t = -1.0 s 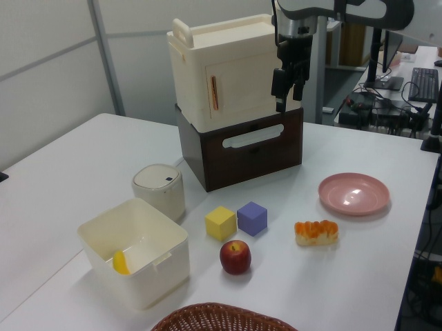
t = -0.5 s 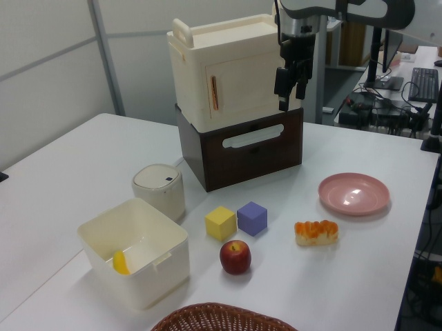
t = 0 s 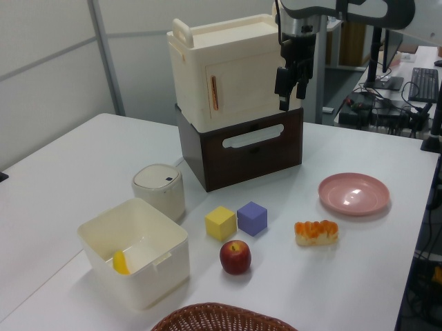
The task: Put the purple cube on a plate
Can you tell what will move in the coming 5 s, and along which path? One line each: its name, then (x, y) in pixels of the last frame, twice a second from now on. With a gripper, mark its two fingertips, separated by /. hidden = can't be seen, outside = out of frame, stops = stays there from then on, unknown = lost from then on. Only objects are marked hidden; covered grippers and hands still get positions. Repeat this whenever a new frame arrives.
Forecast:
purple cube: (252, 219) (252, 219) (252, 219) (252, 219) (252, 219) (252, 219) (252, 219) (251, 219) (251, 219) (254, 216) (259, 186)
gripper: (301, 99)/(285, 110) (301, 99)/(285, 110) (301, 99)/(285, 110) (297, 103)/(282, 114) (274, 131)/(257, 144) (256, 169)/(235, 183) (258, 201)/(238, 218) (261, 208)/(242, 226) (263, 206)/(245, 223) (265, 205)/(248, 221) (262, 183)/(251, 193)

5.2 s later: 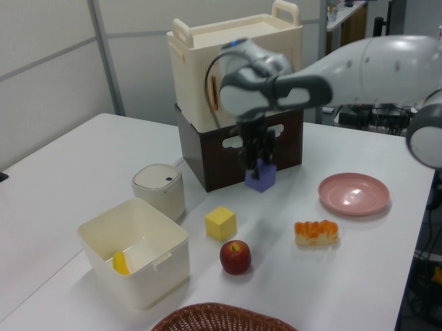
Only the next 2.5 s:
purple cube: (260, 175) (288, 157) (325, 160) (339, 174) (337, 187) (338, 190)
gripper: (268, 169)/(257, 178) (296, 148)/(286, 157) (332, 152)/(325, 161) (345, 166)/(339, 175) (340, 156)/(330, 172) (312, 127)/(303, 144)

